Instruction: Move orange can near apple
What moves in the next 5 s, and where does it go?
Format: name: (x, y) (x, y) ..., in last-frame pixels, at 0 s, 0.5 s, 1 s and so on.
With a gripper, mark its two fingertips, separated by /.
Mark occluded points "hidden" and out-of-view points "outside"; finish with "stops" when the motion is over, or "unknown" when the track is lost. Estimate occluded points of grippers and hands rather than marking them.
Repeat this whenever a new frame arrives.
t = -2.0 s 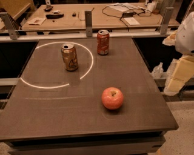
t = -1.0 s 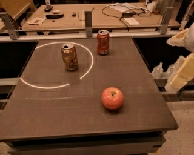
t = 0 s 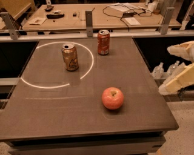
robot gripper: (161, 91)/(169, 49) (151, 89)/(162, 52) (147, 88)/(159, 53) (143, 86)/(156, 51) (131, 81)/(145, 50) (120, 78)/(135, 50) (110, 77)/(126, 52) (99, 75)/(117, 51) (95, 73)/(112, 50) (87, 70)/(105, 49) (80, 69)/(98, 48)

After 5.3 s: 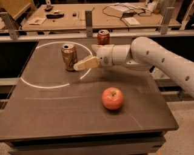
orange soda can: (70, 57) (70, 57) (70, 57) (69, 57) (69, 58) (74, 56) (79, 54) (83, 53) (90, 54) (99, 56) (107, 58)
robot gripper: (75, 67)/(93, 47) (70, 66)/(86, 47) (64, 64)/(79, 46) (60, 62)/(71, 48) (59, 60)/(64, 51) (65, 57)/(68, 49) (71, 55)/(73, 48) (77, 54)/(78, 46) (84, 56)/(83, 48) (93, 58)/(91, 50) (102, 61)/(99, 53)

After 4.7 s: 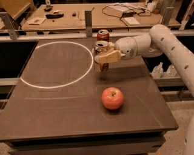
orange soda can: (102, 57) (110, 59) (115, 63) (114, 67) (110, 71) (108, 72) (105, 74) (103, 73) (101, 74) (102, 77) (102, 78)
robot gripper: (96, 59)/(93, 51) (105, 62)/(101, 54) (110, 66)/(106, 57) (109, 70)/(105, 61) (105, 74)/(102, 64) (101, 76)/(100, 65) (98, 78)/(98, 66) (97, 79)/(97, 65) (95, 82)/(95, 63) (100, 88)/(98, 56) (107, 85)/(104, 50)

